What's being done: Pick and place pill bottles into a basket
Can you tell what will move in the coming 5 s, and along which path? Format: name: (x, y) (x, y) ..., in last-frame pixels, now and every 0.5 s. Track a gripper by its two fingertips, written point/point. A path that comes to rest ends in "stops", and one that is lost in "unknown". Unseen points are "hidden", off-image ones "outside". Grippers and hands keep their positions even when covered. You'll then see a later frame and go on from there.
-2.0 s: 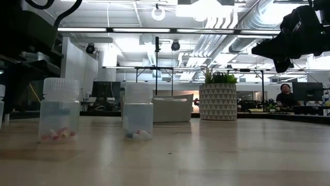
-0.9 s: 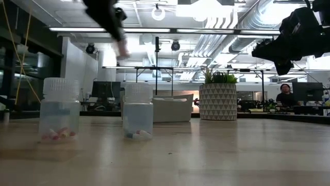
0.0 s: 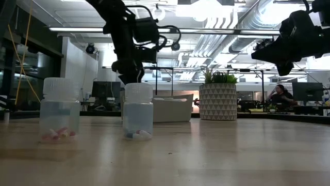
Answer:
clear pill bottle with red and white pills: (60, 111) (60, 111) (60, 111) (60, 111) (60, 111) (60, 111) (60, 111) (60, 111) (63, 109) (81, 89) (102, 61)
robot's left gripper: (141, 97)/(139, 98) (141, 98)/(139, 99) (144, 82)/(142, 83) (145, 57)/(138, 45) (121, 37)/(101, 7) (107, 68)/(73, 33) (93, 98)/(51, 70) (92, 115)/(52, 97) (90, 115)/(59, 102) (89, 93)/(70, 81) (146, 55)/(140, 51)
robot's right gripper: (251, 56)/(251, 56) (252, 58)/(251, 59) (252, 59)/(252, 59) (252, 59)/(252, 59) (254, 63)/(254, 63) (256, 67)/(256, 68) (256, 68)/(256, 68) (256, 68)/(256, 68) (256, 68)/(256, 68) (256, 68)/(256, 68) (255, 65)/(254, 65)

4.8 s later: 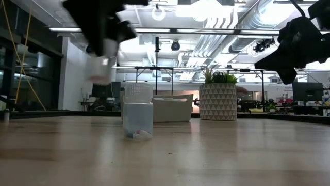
robot's left gripper: (116, 66)/(103, 58) (150, 65)/(149, 63) (149, 84)/(150, 82) (144, 99)/(145, 99) (146, 98)/(147, 98) (153, 84)/(154, 82) (170, 47)/(158, 26) (166, 36)/(131, 13) (165, 97)/(128, 85) (160, 116)/(120, 111) (155, 115)/(128, 114)

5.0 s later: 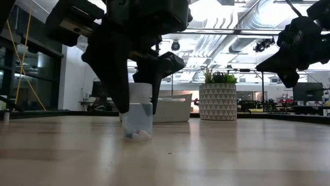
clear pill bottle with blue and white pills: (138, 112) (157, 76) (160, 66) (159, 86) hidden hidden hidden hidden hidden hidden hidden
robot's left gripper: (155, 115)/(128, 114) (166, 83)/(152, 79) (162, 68)/(161, 65) (159, 86)/(160, 84) (159, 101)/(160, 101) (159, 97)/(161, 97) (179, 21)/(179, 18) outside (86, 13)/(86, 12) (89, 38)/(88, 37) (88, 41)/(87, 39)
robot's right gripper: (257, 69)/(257, 70) (256, 70)/(256, 70) (256, 70)/(256, 70) (256, 70)/(256, 70) (256, 70)/(256, 70) (256, 70)/(256, 70) (256, 69)/(256, 69) (252, 46)/(252, 47) (252, 46)/(252, 46) (252, 44)/(252, 44) (254, 37)/(254, 37)

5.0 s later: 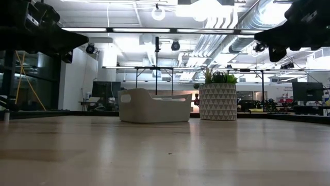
robot's left gripper: (88, 41)/(87, 39) (84, 30)/(83, 28) (85, 34)/(82, 28) (87, 48)/(81, 38) stops

